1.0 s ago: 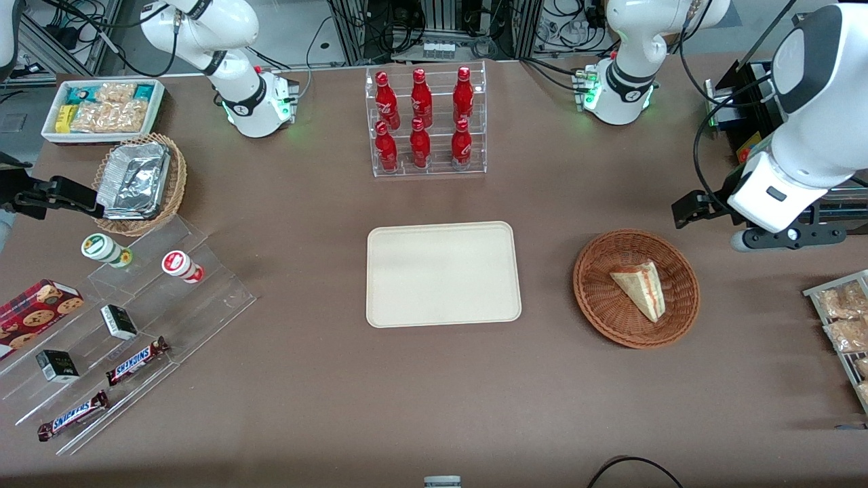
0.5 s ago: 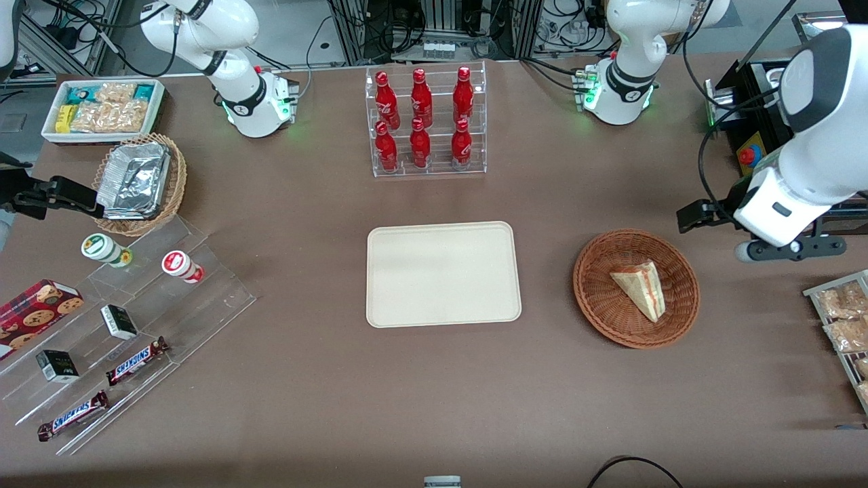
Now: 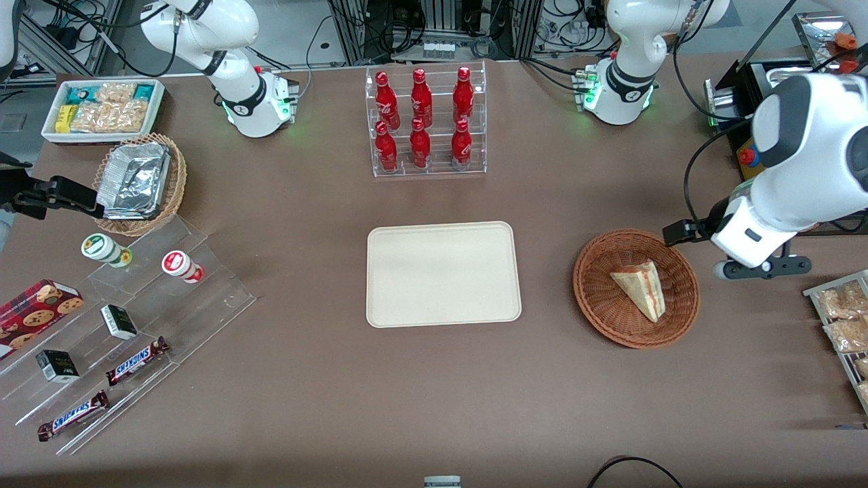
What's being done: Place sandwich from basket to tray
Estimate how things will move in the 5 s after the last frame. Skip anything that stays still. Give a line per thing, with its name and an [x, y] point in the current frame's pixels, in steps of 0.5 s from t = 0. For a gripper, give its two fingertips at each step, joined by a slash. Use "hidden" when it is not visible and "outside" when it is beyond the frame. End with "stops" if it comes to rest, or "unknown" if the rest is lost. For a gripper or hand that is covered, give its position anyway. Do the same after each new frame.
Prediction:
triangular sandwich: [642, 289] [642, 289] [642, 289] [642, 289] [642, 289] [642, 289] [642, 289] [646, 290] [650, 291] [630, 289] [585, 285]
gripper: [668, 242]/[715, 238] [655, 255]/[697, 250] [647, 262]/[686, 255] [646, 273]/[678, 255] [645, 282]/[669, 257] [636, 282]/[660, 257] [631, 283]/[656, 259] [634, 281]/[650, 265] [642, 278]/[647, 273] [645, 276]/[650, 272] [585, 270]/[591, 268]

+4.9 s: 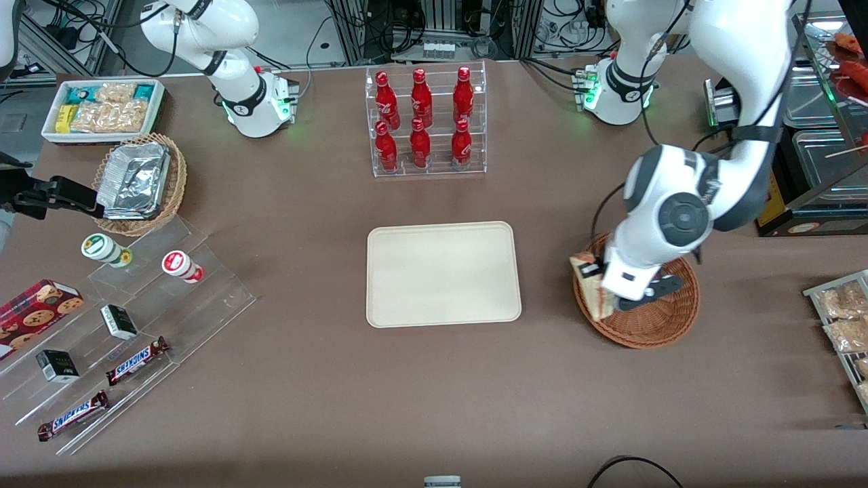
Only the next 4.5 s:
triangular sandwich: [595, 285] [531, 286] [480, 283] [456, 279] stops
gripper: [595, 270]/[601, 268] [521, 266]/[527, 264] [471, 260]/[477, 259] [450, 259]/[456, 257] [446, 260]/[451, 258] [437, 268]/[458, 260] [439, 270]/[476, 257] [514, 286]/[557, 273] [591, 266]/[637, 261] [654, 241]/[704, 242]

